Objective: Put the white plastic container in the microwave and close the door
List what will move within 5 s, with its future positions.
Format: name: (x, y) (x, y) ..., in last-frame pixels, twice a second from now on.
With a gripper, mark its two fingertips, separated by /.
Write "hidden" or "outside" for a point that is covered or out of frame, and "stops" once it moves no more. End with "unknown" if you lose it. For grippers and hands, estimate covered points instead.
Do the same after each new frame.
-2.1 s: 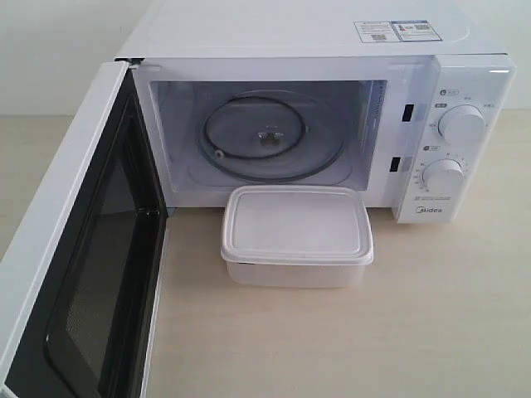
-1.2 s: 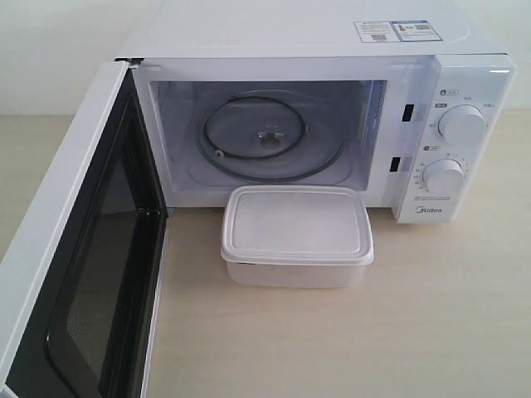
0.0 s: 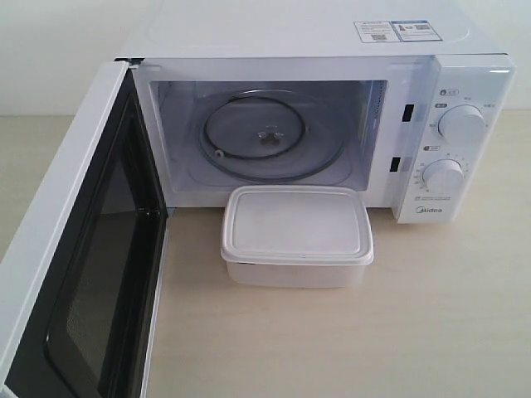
robot's right gripper: outside outside outside (462, 161)/(462, 161) (483, 177)/(483, 177) (413, 157)/(413, 157) (316, 199)/(316, 199) (290, 253)/(290, 253) (302, 245)/(304, 258) (296, 219)/(298, 267) (315, 214)/(317, 262)

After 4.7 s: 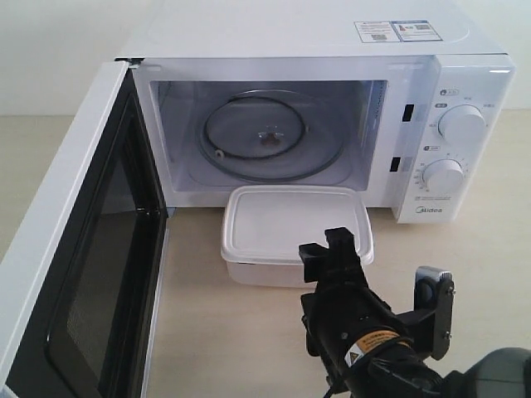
robot's right gripper: (309, 222)/(311, 270) (302, 206)/(305, 254) (305, 221)/(309, 261) (306, 216)/(309, 254) (296, 215)/(300, 255) (299, 222)/(302, 250) (293, 222)/(297, 246) (304, 223)/(307, 245) (300, 221)/(307, 270) (318, 207)/(324, 254) (320, 227)/(323, 247)

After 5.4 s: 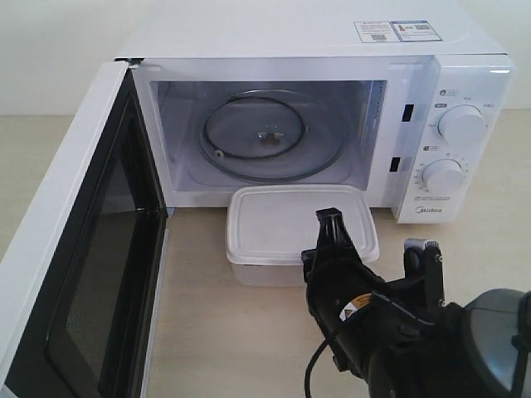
white plastic container: (302, 236) (297, 230) (283, 201) (274, 175) (273, 153) (269, 138) (265, 138) stops
robot's right gripper: (313, 228)/(315, 242) (311, 227)/(313, 234) (301, 204)/(302, 212) (279, 165)/(279, 173) (300, 157)/(301, 165) (277, 137)/(278, 145) (278, 131)/(279, 138) (279, 115)/(280, 122) (276, 119)/(276, 126) (272, 102)/(278, 137) (266, 127)/(273, 144)

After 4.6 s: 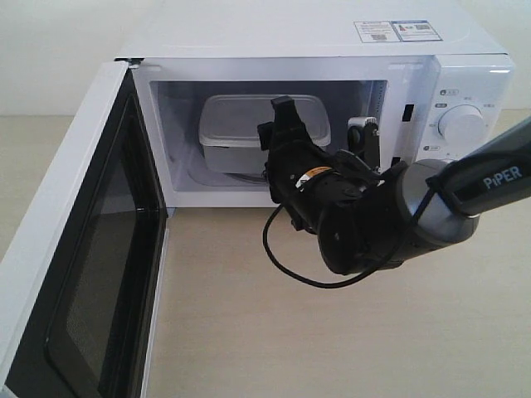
white plastic container: (265, 135) (265, 135) (265, 135) (266, 133) (270, 127) stops
robot's right gripper: (268, 100)/(275, 138) (262, 139)/(265, 143) (257, 148)/(258, 148) (259, 127)/(259, 127) (273, 113)/(273, 113) (276, 123)/(276, 123) (262, 138)/(262, 138) (296, 207)/(296, 207) (364, 329)/(364, 329) outside outside

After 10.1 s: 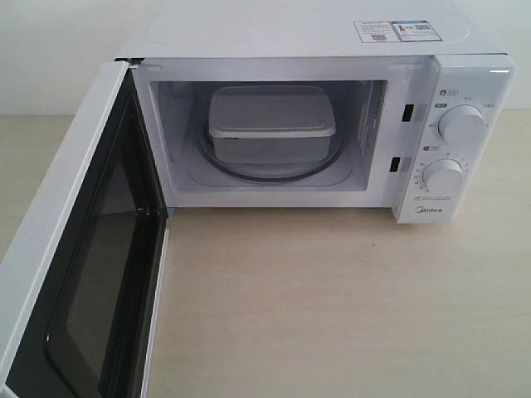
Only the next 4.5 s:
microwave door: (87, 261) (87, 261) (139, 261) (199, 241) (238, 226) (243, 221) (247, 217) stops
robot's left gripper: outside (17, 200)/(19, 202) (102, 200)/(104, 203) (223, 208)/(226, 210) (329, 161)/(333, 163) outside outside outside stops

